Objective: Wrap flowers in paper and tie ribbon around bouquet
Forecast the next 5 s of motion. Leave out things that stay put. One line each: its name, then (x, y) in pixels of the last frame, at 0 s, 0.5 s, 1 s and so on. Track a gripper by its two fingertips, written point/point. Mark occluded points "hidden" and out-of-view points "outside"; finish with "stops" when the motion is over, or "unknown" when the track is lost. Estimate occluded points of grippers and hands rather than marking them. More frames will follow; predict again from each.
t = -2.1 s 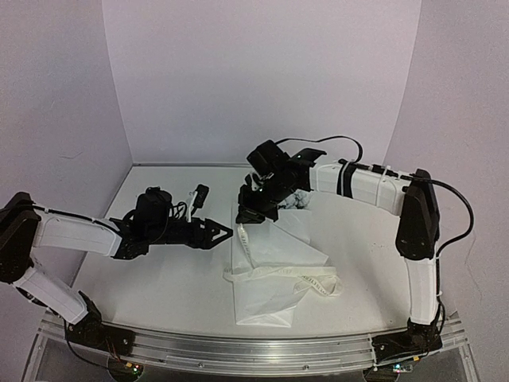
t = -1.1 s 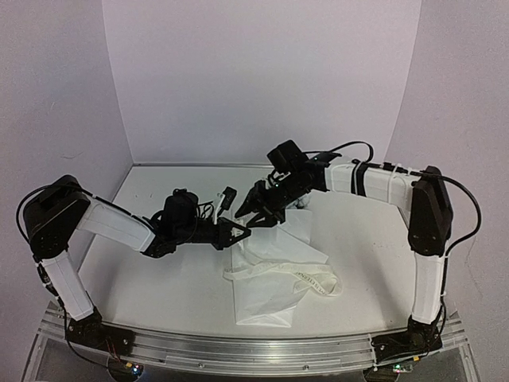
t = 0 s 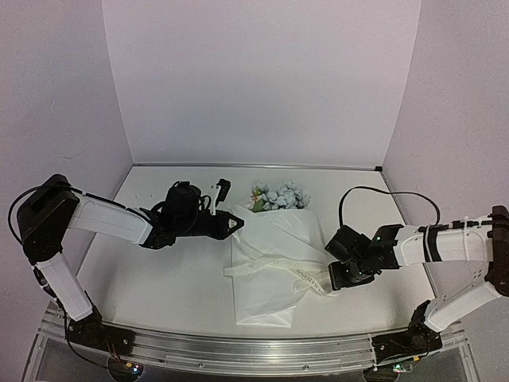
flower bouquet in white paper: (272, 253) (272, 253) (272, 253) (271, 252) (267, 247) (263, 241) (269, 243) (278, 248) (281, 249) (280, 249) (277, 248)
cream printed ribbon: (282, 266) (281, 264) (280, 262) (277, 260) (265, 255) (252, 250) (258, 252) (272, 256) stops
left gripper: (244, 221)/(243, 224) (234, 219)/(234, 222) (224, 216)/(223, 220) (210, 215)/(209, 219) (167, 226)/(166, 230) (125, 237)/(124, 241) (133, 234)/(129, 244) (161, 227)/(153, 244) (192, 233)/(184, 255) (204, 235)/(196, 258) (201, 238)/(194, 262)
right gripper: (332, 286)/(335, 290) (340, 275)/(342, 278) (348, 263)/(351, 266) (356, 253)/(359, 256) (369, 250)/(372, 252) (381, 247)/(385, 249) (380, 247)/(391, 251) (374, 249)/(395, 256) (350, 260)/(368, 266) (322, 283)/(327, 288) (315, 291)/(318, 294)

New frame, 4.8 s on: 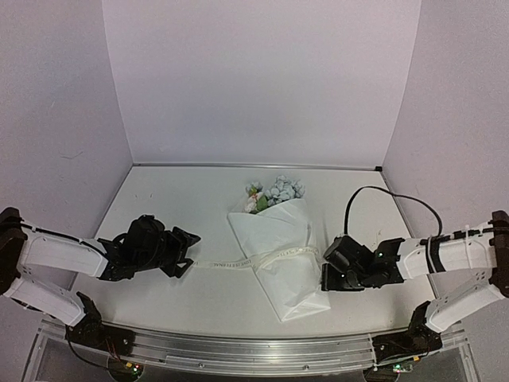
flower bouquet in white paper: (280, 249) (273, 247) stops
left gripper: (200, 238)/(193, 262) (203, 238)/(195, 262) (215, 242)/(209, 267) (228, 244)/(226, 267) (229, 243)/(229, 256) (231, 243)/(231, 257) (234, 241)/(234, 261) (230, 244)/(229, 256) (223, 245)/(222, 251) (223, 243)/(222, 248) (222, 242)/(221, 246)
right gripper: (322, 287)/(325, 290) (305, 296)/(308, 299) (308, 296)/(312, 300) (327, 284)/(332, 291) (331, 275)/(338, 286) (327, 273)/(337, 284) (327, 271)/(338, 281) (326, 273)/(339, 283) (322, 274)/(336, 285) (314, 269)/(330, 281) (307, 265)/(324, 278)

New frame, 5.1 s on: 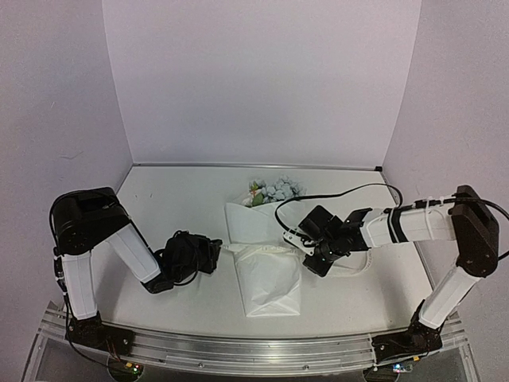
flower bouquet in white paper: (269, 246) (269, 246) (259, 238) (254, 241) (254, 244) (249, 249) stops
cream printed ribbon: (277, 253) (277, 249) (256, 251) (248, 257) (249, 258) (244, 263) (245, 267) (248, 267) stops
left gripper: (222, 241)/(221, 245) (224, 248)/(222, 252) (170, 244)/(169, 248) (152, 252)/(150, 255) (149, 252)/(147, 255) (142, 241)/(140, 244) (146, 222)/(144, 226) (153, 207)/(152, 211) (152, 207)/(151, 211) (152, 208)/(151, 212) (161, 216)/(160, 221)
right gripper: (305, 263)/(323, 277) (303, 237)/(317, 253) (332, 251)/(337, 258) (347, 259)/(348, 263) (354, 260)/(355, 264) (357, 273)/(359, 277) (310, 263)/(318, 270) (241, 246)/(255, 254) (180, 246)/(195, 251) (184, 255)/(194, 259) (204, 262)/(208, 266)

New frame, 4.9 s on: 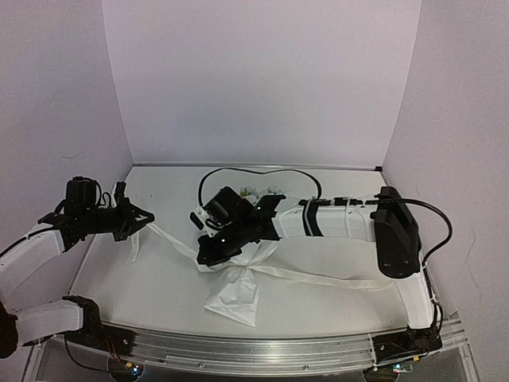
cream printed ribbon: (250, 267) (257, 267) (263, 267) stops
left gripper: (154, 216)/(154, 220) (186, 219)/(186, 223) (218, 223)/(217, 227) (236, 242)/(235, 246) (248, 256)/(246, 260) (252, 265)/(250, 268) (256, 260)/(254, 263) (258, 250)/(255, 254) (256, 245)/(254, 249) (255, 239)/(254, 243) (258, 224)/(256, 228)
right gripper: (198, 261)/(202, 265) (229, 265)/(233, 269) (258, 270)/(262, 273) (265, 282)/(270, 285) (276, 287)/(281, 292) (290, 284)/(296, 293) (330, 281)/(346, 289) (357, 277)/(379, 286) (349, 262)/(370, 273) (342, 248)/(361, 261) (341, 238)/(360, 245)

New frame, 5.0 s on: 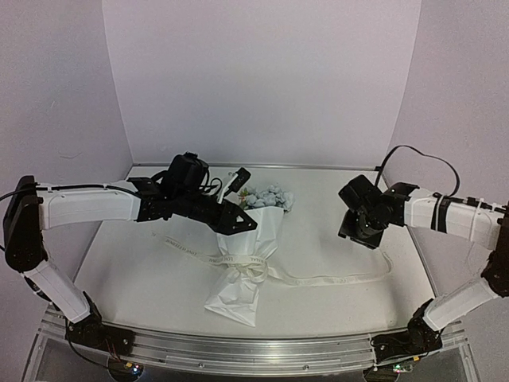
cream printed ribbon: (264, 268) (264, 268) (263, 268) (255, 260) (248, 253) (246, 251) (246, 251) (242, 250) (238, 249) (233, 250) (228, 254)
left gripper: (258, 224)/(256, 228) (258, 225)/(256, 229) (257, 224)/(256, 228) (262, 218)/(260, 222) (265, 212)/(263, 216) (269, 202)/(268, 206) (274, 189)/(274, 193) (260, 188)/(260, 193) (247, 188)/(247, 192) (239, 188)/(239, 192) (224, 204)/(224, 208)
right gripper: (339, 236)/(358, 243) (373, 267)/(392, 276) (377, 264)/(385, 268) (330, 208)/(334, 210) (279, 167)/(283, 169) (260, 160)/(264, 163) (255, 162)/(260, 165) (259, 210)/(264, 213) (262, 258)/(269, 260) (260, 268)/(265, 270) (265, 264)/(269, 266)

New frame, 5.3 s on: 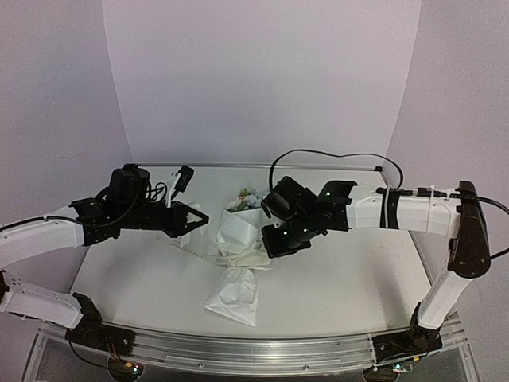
cream printed ribbon: (226, 256) (231, 259) (243, 265) (247, 267) (251, 267) (251, 268) (253, 272) stops
left gripper: (208, 217)/(208, 221) (233, 261)/(231, 265) (285, 298)/(282, 302) (293, 279)/(298, 312) (311, 279)/(314, 318) (313, 283)/(316, 318) (297, 271)/(305, 299) (249, 242)/(259, 257) (238, 241)/(239, 246) (238, 246)/(236, 250) (234, 238)/(233, 242)
right gripper: (269, 255)/(272, 258) (261, 233)/(265, 235) (258, 234)/(262, 236) (258, 235)/(262, 237) (258, 235)/(262, 237) (258, 235)/(262, 237) (258, 235)/(262, 237) (254, 239)/(259, 241) (244, 248)/(252, 250) (241, 249)/(251, 251) (240, 251)/(253, 255)

